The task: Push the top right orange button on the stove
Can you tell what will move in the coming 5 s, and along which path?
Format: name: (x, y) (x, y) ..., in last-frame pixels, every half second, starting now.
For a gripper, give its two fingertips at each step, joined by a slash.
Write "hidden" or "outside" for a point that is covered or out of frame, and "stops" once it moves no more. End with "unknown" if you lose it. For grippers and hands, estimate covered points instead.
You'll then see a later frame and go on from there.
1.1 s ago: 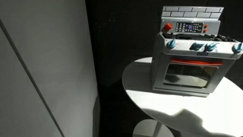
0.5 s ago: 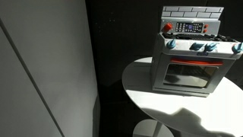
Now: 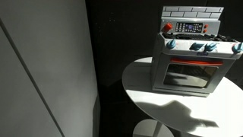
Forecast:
black robot gripper: outside outside (228, 23)/(229, 24) (220, 25)/(222, 25) (219, 24)/(220, 25) (215, 25)/(216, 26) (212, 27)/(214, 27) (211, 27)/(212, 27) (209, 27)/(210, 27) (207, 27)/(208, 28) (206, 27)/(207, 28)

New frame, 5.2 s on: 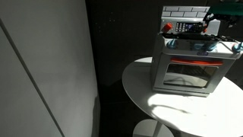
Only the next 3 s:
black robot gripper: (205, 27)/(207, 28) (208, 26)/(209, 26) (210, 24)/(211, 25) (220, 27)/(221, 27) (235, 29)/(237, 30) outside outside

